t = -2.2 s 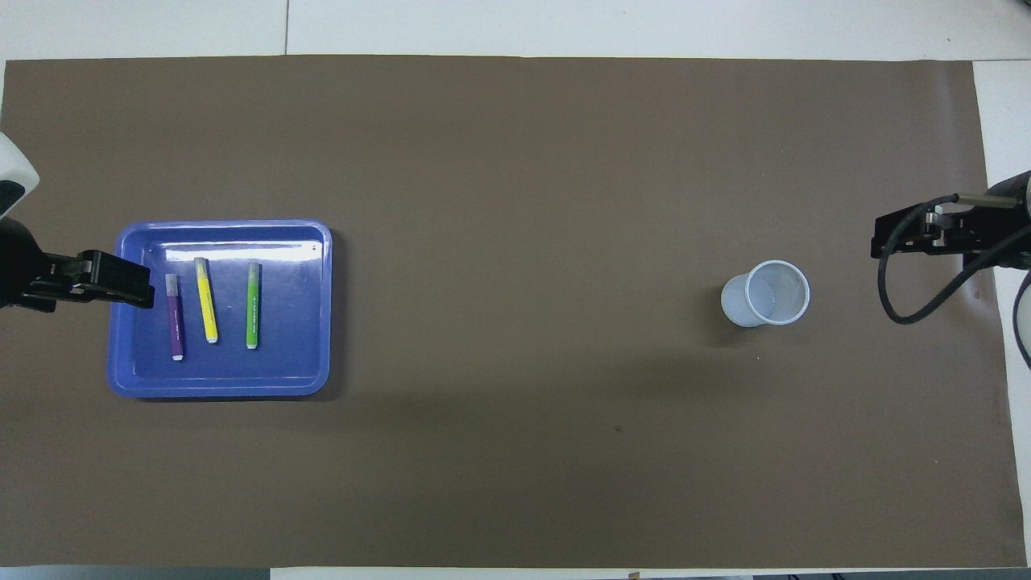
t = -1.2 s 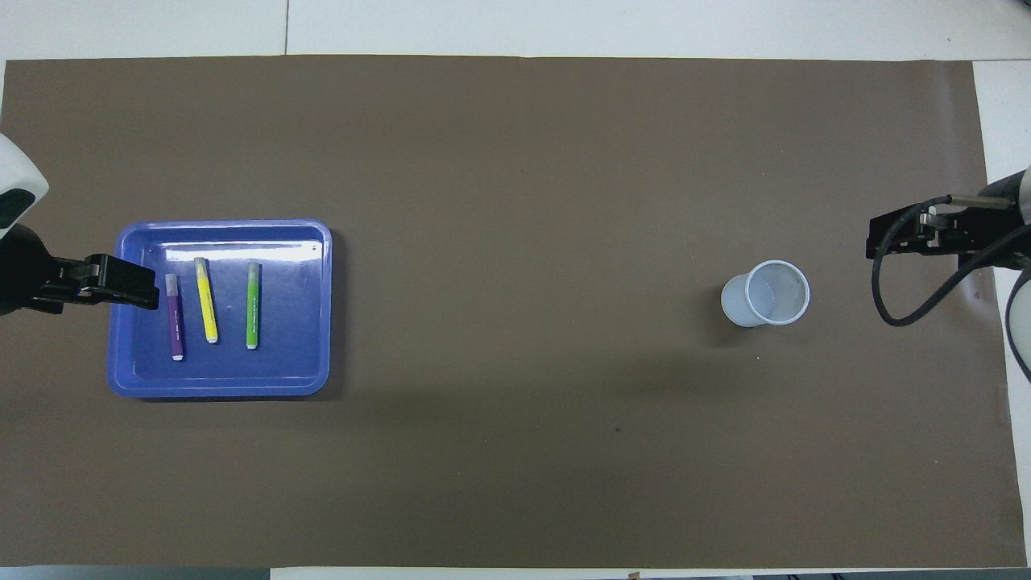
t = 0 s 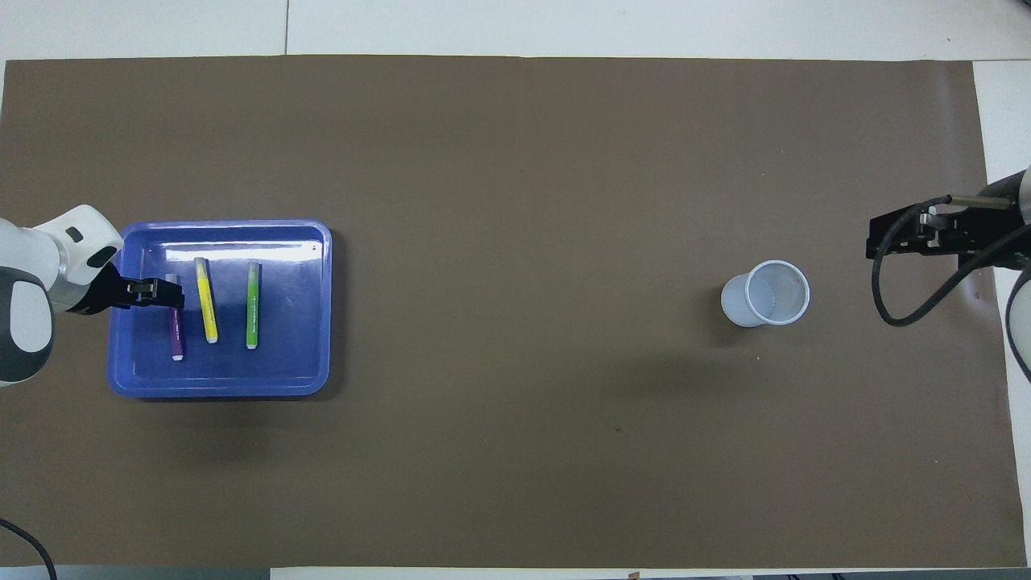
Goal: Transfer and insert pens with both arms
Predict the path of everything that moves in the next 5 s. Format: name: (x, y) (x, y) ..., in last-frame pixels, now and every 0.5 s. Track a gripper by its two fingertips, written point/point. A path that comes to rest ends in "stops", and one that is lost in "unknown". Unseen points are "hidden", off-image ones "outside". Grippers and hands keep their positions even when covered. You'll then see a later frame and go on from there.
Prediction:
purple pen: (174, 317) (174, 317) (174, 317) (172, 317) (168, 316) (163, 311) (170, 307) (234, 304) (310, 305) (383, 305) (416, 301)
robot's left gripper: (180, 302)/(127, 303) (185, 304)/(145, 305) (186, 303)/(150, 303) (183, 304)/(164, 305) (178, 304)/(168, 304) (169, 296)/(159, 296) (156, 286)/(145, 288) (247, 279)/(237, 287) (317, 276)/(311, 290) (385, 300)/(382, 315) (404, 294)/(405, 309)
robot's right gripper: (959, 261)/(873, 251) (959, 261)/(873, 251) (960, 261)/(873, 251) (960, 261)/(873, 251) (958, 261)/(871, 251) (946, 261)/(859, 252) (895, 252)/(815, 243) (790, 258)/(726, 242) (680, 280)/(618, 261) (581, 296)/(514, 277) (510, 331)/(436, 318)

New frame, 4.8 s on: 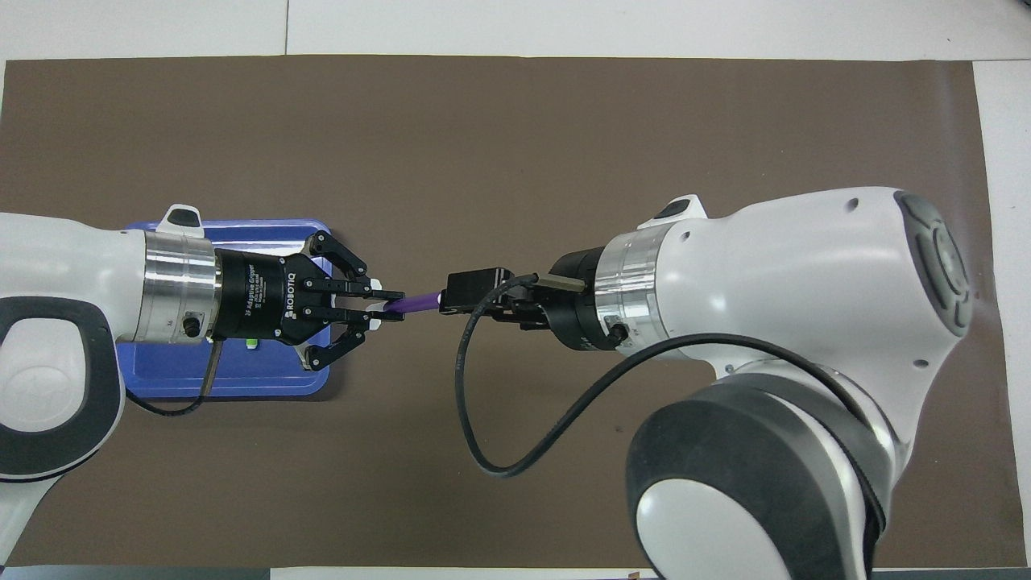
purple pen: (416, 303) (418, 298) (423, 296) (428, 295) (432, 295) (445, 291) (577, 252) (722, 233) (788, 240) (801, 250) (800, 256)
robot's left gripper: (402, 300)/(401, 315) (415, 293)/(416, 308) (413, 293)/(416, 308) (414, 293)/(416, 308) (419, 296)/(422, 311) (415, 284)/(421, 324) (373, 254)/(381, 337) (339, 268)/(330, 346) (299, 268)/(280, 339) (278, 291)/(234, 338) (254, 309)/(193, 323)
robot's right gripper: (526, 319)/(453, 304) (502, 317)/(429, 302) (498, 302)/(427, 286) (483, 302)/(427, 291) (456, 295)/(442, 292) (476, 284)/(462, 282) (584, 245)/(571, 243) (740, 227)/(728, 226) (827, 234)/(814, 234) (823, 246)/(810, 247) (825, 248)/(812, 249)

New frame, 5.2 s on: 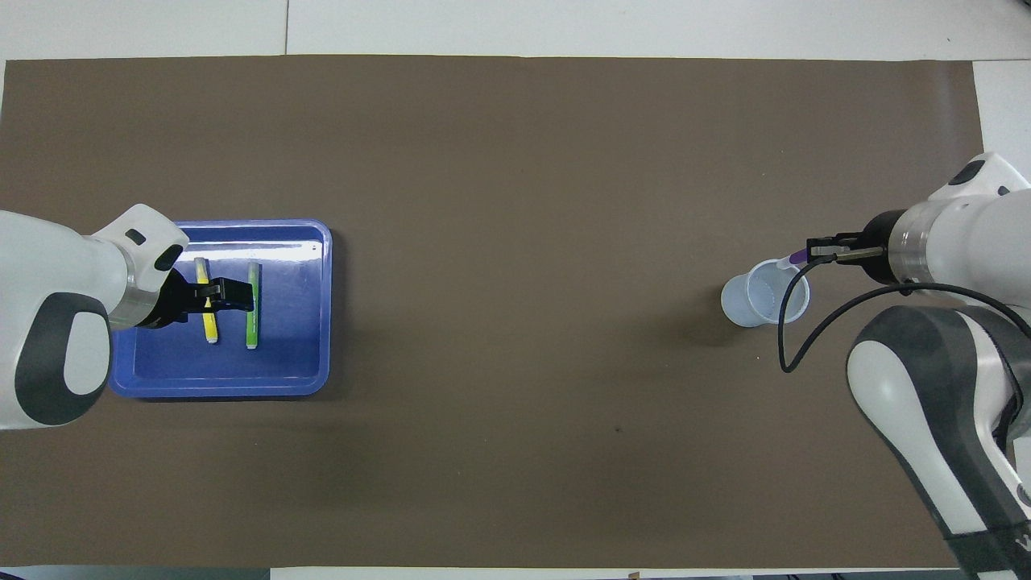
purple pen: (799, 258) (789, 286) (774, 296) (772, 296) (768, 289) (765, 285) stops
yellow pen: (206, 300) (206, 300) (206, 300) (209, 300) (210, 300) (201, 298) (185, 294) (213, 287) (276, 291) (375, 325) (471, 364)
robot's left gripper: (249, 302)/(188, 313) (224, 290)/(169, 296) (229, 294)/(192, 298) (223, 297)/(204, 299) (219, 297)/(208, 298) (206, 293)/(195, 294) (193, 288)/(182, 290) (232, 276)/(224, 286) (315, 270)/(311, 286) (400, 320)/(398, 338) (521, 369)/(522, 387)
robot's right gripper: (826, 250)/(813, 250) (813, 282)/(801, 283) (803, 282)/(791, 283) (800, 284)/(788, 285) (815, 281)/(776, 285) (848, 256)/(782, 262) (912, 227)/(833, 232) (952, 224)/(864, 217) (950, 231)/(861, 223) (956, 237)/(866, 229) (930, 241)/(839, 237)

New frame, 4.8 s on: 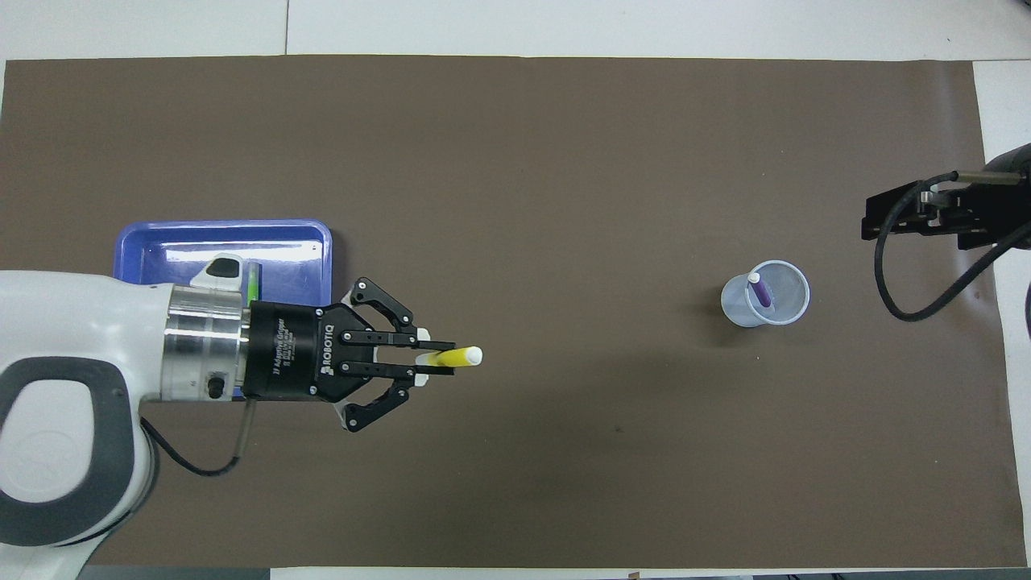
yellow pen: (438, 359) (529, 374) (546, 373) (545, 371) hidden (543, 364) (547, 361) (587, 341) (691, 310) (782, 281) (794, 285)
robot's left gripper: (483, 361)/(483, 378) (548, 368)/(551, 385) (547, 365)/(550, 382) (546, 362)/(550, 379) (544, 359)/(549, 375) (544, 357)/(548, 374) (544, 357)/(549, 373) (524, 325)/(546, 404) (483, 303)/(508, 384) (394, 320)/(396, 398) (314, 340)/(287, 410)
robot's right gripper: (959, 239)/(868, 231) (799, 269)/(717, 267) (670, 292)/(591, 286) (607, 340)/(525, 340) (608, 364)/(527, 367) (579, 365)/(549, 366) (573, 365)/(557, 366) (604, 344)/(589, 345) (706, 309)/(691, 312) (808, 280)/(794, 286) (817, 287)/(805, 292)

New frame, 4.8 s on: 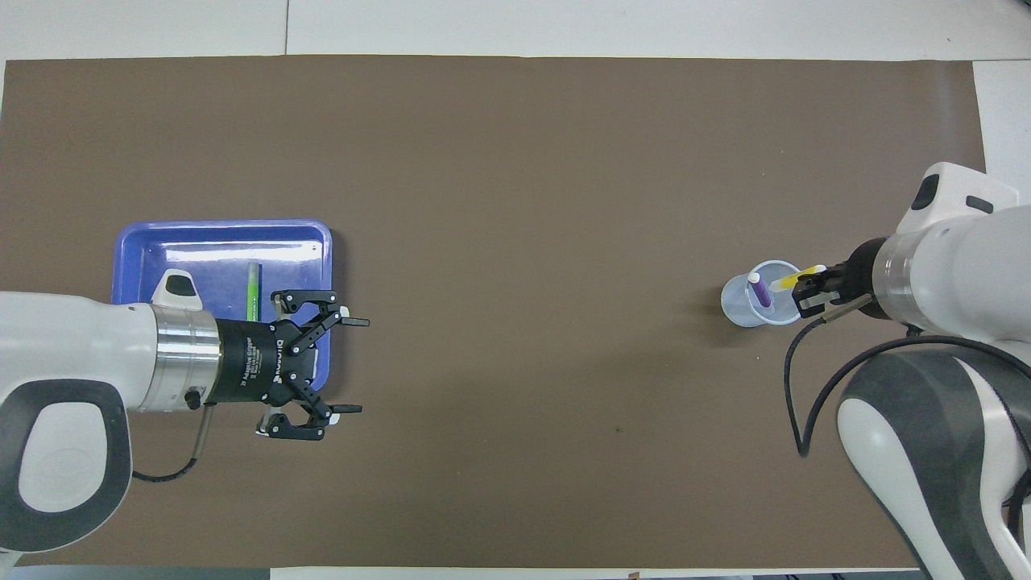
yellow pen: (796, 279) (790, 297) (771, 293) (769, 300) (769, 306) stops
robot's left gripper: (338, 336)/(320, 411) (279, 350)/(234, 400) (256, 331)/(199, 352) (264, 313)/(208, 326) (265, 302)/(210, 320) (270, 308)/(219, 314) (276, 312)/(235, 313) (265, 309)/(247, 309) (262, 309)/(252, 309) (247, 305)/(237, 305) (251, 295)/(240, 301)
robot's right gripper: (824, 282)/(811, 288) (811, 297)/(799, 303) (794, 289)/(783, 294) (795, 287)/(774, 297) (813, 274)/(767, 295) (875, 241)/(807, 258) (943, 216)/(858, 220) (969, 230)/(880, 232) (978, 236)/(889, 235) stops

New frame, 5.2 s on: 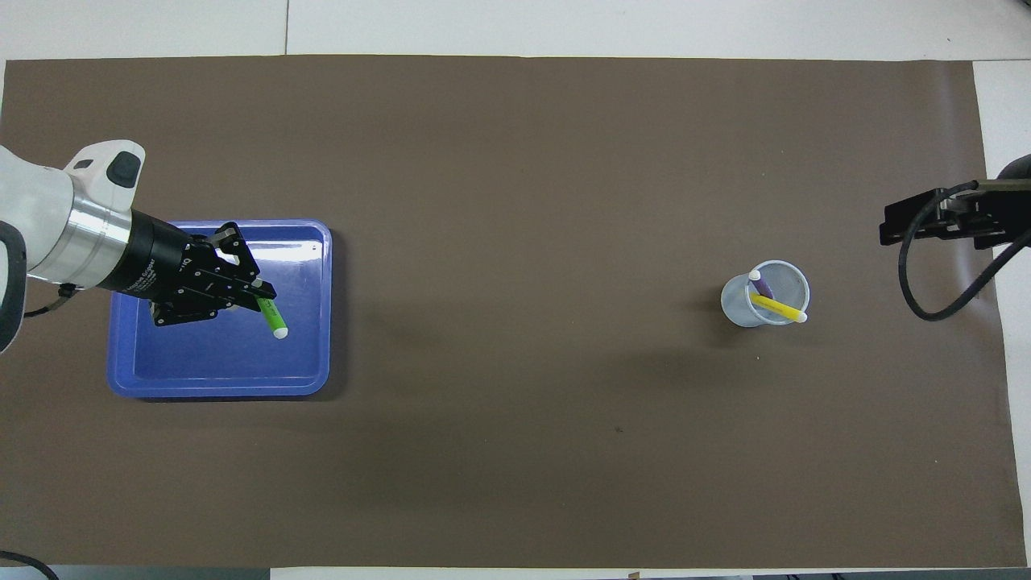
green pen: (264, 301) (306, 301) (459, 320) (556, 338) (585, 351) (585, 352) (583, 351) (581, 351) (580, 350) (583, 345) (625, 320)
robot's left gripper: (271, 293)/(261, 302) (364, 300)/(359, 314) (463, 312)/(462, 328) (572, 332)/(576, 348) (581, 343)/(586, 359) (584, 347)/(589, 363) (581, 345)/(586, 361) (580, 342)/(585, 358) (578, 342)/(583, 358) (578, 342)/(583, 358) (565, 318)/(584, 376)
robot's right gripper: (975, 239)/(887, 236) (977, 239)/(887, 236) (974, 239)/(885, 237) (968, 239)/(879, 238) (847, 252)/(769, 252) (731, 282)/(662, 276) (648, 315)/(572, 312) (642, 341)/(564, 343) (621, 346)/(575, 347) (605, 347)/(590, 347) (633, 324)/(618, 324)

